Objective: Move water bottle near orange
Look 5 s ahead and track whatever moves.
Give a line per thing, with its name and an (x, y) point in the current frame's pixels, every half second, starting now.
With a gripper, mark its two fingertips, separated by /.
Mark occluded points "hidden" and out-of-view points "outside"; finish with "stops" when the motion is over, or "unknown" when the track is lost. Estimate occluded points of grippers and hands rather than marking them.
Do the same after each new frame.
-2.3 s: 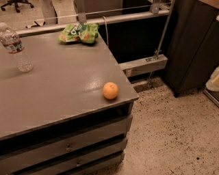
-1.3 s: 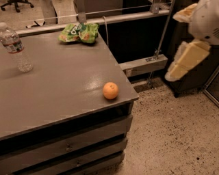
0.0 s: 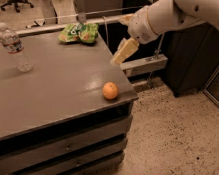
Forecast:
white robot gripper with yellow fingers: (113, 63)/(120, 20) (103, 61)/(110, 19) (84, 57)/(92, 19) (62, 56)/(68, 21) (44, 58)/(48, 25) (33, 61)/(34, 26) (27, 62)/(27, 29) (21, 62)/(22, 30) (17, 60)/(17, 32) (15, 54)/(17, 40) (16, 53)/(19, 41)

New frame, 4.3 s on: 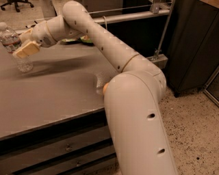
clear plastic water bottle: (16, 48) (17, 47) (29, 44) (47, 39) (64, 35) (84, 38) (87, 39) (98, 42) (104, 48) (105, 53) (105, 59)
white robot gripper with yellow fingers: (15, 54)/(16, 39) (16, 53)/(18, 41) (28, 50)/(31, 38) (46, 46)/(50, 34) (64, 42)/(68, 29) (84, 44)/(88, 32) (87, 45)/(91, 33) (98, 48)/(102, 36) (105, 54)/(109, 42) (106, 60)/(110, 47) (107, 66)/(111, 53)

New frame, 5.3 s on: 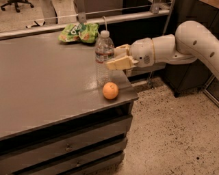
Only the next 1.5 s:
white robot gripper with yellow fingers: (106, 65)/(109, 53) (107, 73)/(110, 50) (111, 79)/(112, 48) (126, 74)/(127, 40)

